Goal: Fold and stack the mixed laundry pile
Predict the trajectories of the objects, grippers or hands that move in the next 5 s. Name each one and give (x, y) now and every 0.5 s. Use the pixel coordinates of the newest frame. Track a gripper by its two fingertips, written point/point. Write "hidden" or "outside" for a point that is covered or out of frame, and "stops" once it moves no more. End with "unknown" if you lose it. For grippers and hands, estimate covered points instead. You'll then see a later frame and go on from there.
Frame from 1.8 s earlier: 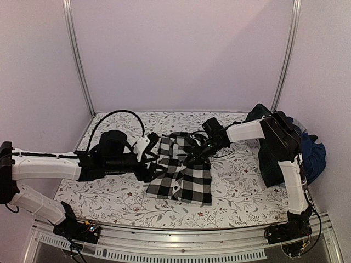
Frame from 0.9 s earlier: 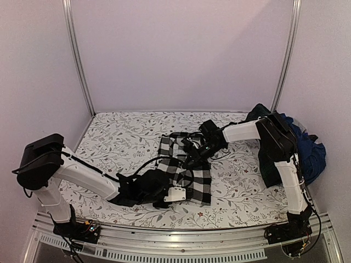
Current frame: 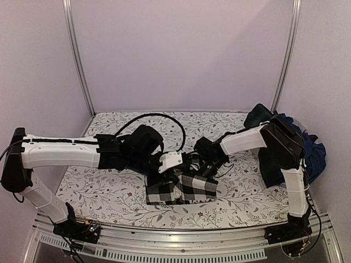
black and white checked shirt: (181, 183) (182, 180) (182, 177) (183, 173) (182, 169) (182, 167) stops
robot's left gripper: (176, 178)/(176, 179) (178, 179)/(178, 180) (179, 166)/(179, 167) (179, 154)/(179, 155) (180, 152)/(180, 154) (170, 133)/(175, 140) (144, 137)/(151, 137) (155, 144)/(161, 142) (159, 145)/(164, 143) (159, 145)/(159, 145) (155, 143)/(155, 143)
robot's right gripper: (185, 195)/(187, 195) (187, 151)/(191, 152) (186, 149)/(189, 150) (184, 156)/(187, 157) (184, 156)/(187, 157) (206, 128)/(213, 133) (211, 135)/(217, 141) (207, 151)/(212, 154) (205, 148)/(211, 151) (205, 148)/(205, 148) (203, 142)/(203, 142)

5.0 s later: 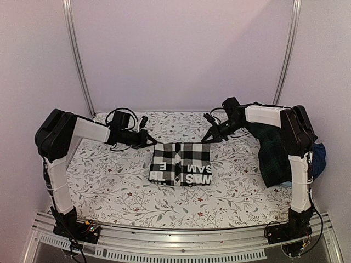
robot's left gripper: (156, 142)/(156, 142) (156, 146)/(157, 146) (140, 107)/(153, 105) (147, 114)/(155, 107) (170, 165)/(176, 157) (164, 180)/(170, 170) (171, 141)/(177, 132) (162, 155)/(168, 146) (156, 125)/(169, 130) (193, 169)/(197, 181) (199, 180)/(200, 187)
robot's right gripper: (203, 142)/(203, 142) (200, 147)/(204, 148) (201, 107)/(215, 107) (204, 100)/(215, 107) (183, 154)/(188, 165) (187, 171)/(192, 181) (187, 132)/(191, 143) (188, 143)/(192, 154) (197, 119)/(205, 129) (207, 149)/(217, 160) (207, 151)/(217, 164)

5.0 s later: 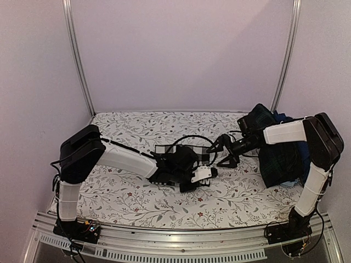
black and white checked shirt: (179, 165) (179, 164) (179, 163) (179, 163) (177, 164) (181, 159) (195, 150) (213, 148) (231, 147) (222, 153) (202, 162)
robot's left gripper: (200, 180)/(200, 186) (198, 177)/(198, 177) (198, 170)/(198, 170) (197, 171)/(197, 171) (195, 171)/(195, 171) (169, 142)/(178, 152) (146, 134)/(160, 140) (138, 139)/(154, 144) (132, 142)/(148, 147) (117, 143)/(134, 144) (112, 158)/(127, 153)
robot's right gripper: (207, 152)/(217, 165) (205, 154)/(215, 169) (199, 155)/(207, 171) (194, 152)/(198, 165) (192, 156)/(193, 160) (191, 149)/(191, 150) (207, 129)/(208, 129) (243, 129)/(244, 129) (247, 129)/(248, 129) (200, 149)/(201, 149) (161, 171)/(174, 166)

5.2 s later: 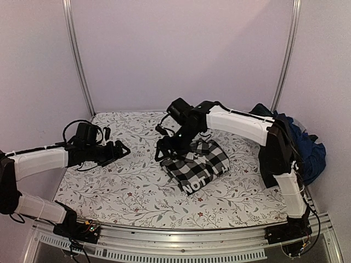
black and white checked shirt: (196, 165) (193, 166) (187, 167) (181, 168) stops
robot's left gripper: (117, 158)/(130, 151) (157, 168)/(164, 163) (159, 166)/(160, 166) (138, 157)/(144, 152) (154, 170)/(157, 169) (151, 176)/(154, 174) (150, 155)/(155, 153) (151, 158)/(154, 156) (152, 153)/(153, 153) (149, 155)/(153, 153) (152, 153)/(152, 153)
robot's right gripper: (158, 159)/(172, 157) (210, 144)/(220, 146) (200, 172)/(208, 172) (204, 161)/(213, 164) (207, 177)/(214, 181) (209, 179)/(213, 181) (207, 157)/(212, 159) (206, 159)/(206, 159) (205, 158)/(206, 158) (205, 158)/(206, 158) (205, 154)/(205, 154)

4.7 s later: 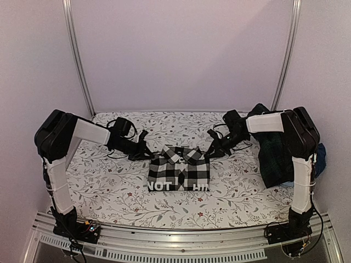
black and white checked shirt: (179, 170) (178, 168) (178, 167) (177, 168) (165, 165) (135, 155) (110, 147) (110, 145) (111, 134) (113, 122) (113, 121)
robot's left gripper: (154, 157)/(154, 157) (150, 149)/(150, 149) (139, 150)/(152, 146) (171, 152)/(191, 155) (158, 167)/(177, 171) (111, 147)/(127, 153) (106, 157)/(126, 154) (106, 173)/(125, 168) (104, 150)/(121, 149) (104, 136)/(120, 135) (101, 132)/(118, 131)
robot's right gripper: (205, 157)/(205, 157) (205, 153)/(205, 153) (199, 150)/(207, 153) (214, 112)/(225, 118) (217, 122)/(227, 128) (216, 121)/(227, 128) (216, 121)/(226, 127) (216, 121)/(226, 127) (219, 119)/(229, 126) (219, 118)/(229, 126) (221, 112)/(231, 119)

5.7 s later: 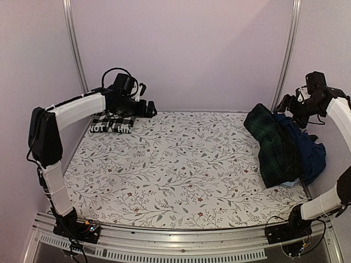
dark green plaid garment: (275, 147) (275, 147) (275, 147) (275, 147) (274, 136) (273, 122) (222, 108) (212, 113) (211, 123) (212, 130) (216, 129)
navy blue garment: (304, 150) (304, 150) (304, 150) (304, 150) (306, 151) (308, 152) (289, 150) (283, 151) stops
robot's left gripper: (137, 113)/(155, 113) (143, 120)/(161, 121) (143, 120)/(161, 121) (143, 120)/(161, 121) (143, 118)/(161, 119) (143, 115)/(161, 115) (123, 119)/(139, 112) (117, 114)/(132, 105) (163, 97)/(171, 100) (197, 76)/(207, 85) (212, 71)/(212, 71)
robot's right gripper: (275, 109)/(289, 121) (276, 135)/(290, 145) (288, 133)/(299, 142) (288, 142)/(293, 145) (288, 111)/(289, 112) (266, 59)/(267, 59) (200, 35)/(200, 35) (197, 24)/(197, 25) (205, 34)/(205, 35) (202, 46)/(201, 46) (208, 47)/(207, 49)

